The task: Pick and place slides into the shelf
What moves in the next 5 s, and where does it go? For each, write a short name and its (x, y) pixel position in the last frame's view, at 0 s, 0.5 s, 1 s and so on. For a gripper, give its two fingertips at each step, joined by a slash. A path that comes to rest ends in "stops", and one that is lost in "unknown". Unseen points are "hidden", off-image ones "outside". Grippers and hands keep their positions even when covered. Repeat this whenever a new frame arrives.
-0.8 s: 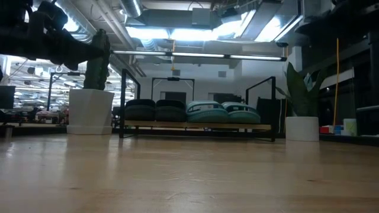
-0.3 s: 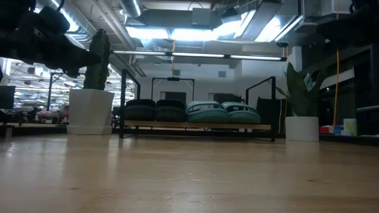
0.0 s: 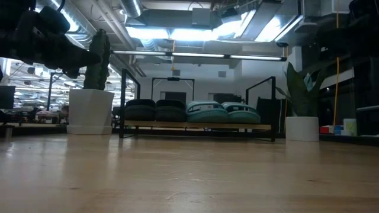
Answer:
robot's right gripper: (319, 35)/(319, 35) (319, 37)/(319, 37) (313, 46)/(312, 47) (313, 46)/(312, 47) (312, 46)/(311, 46) (302, 53)/(302, 54) stops

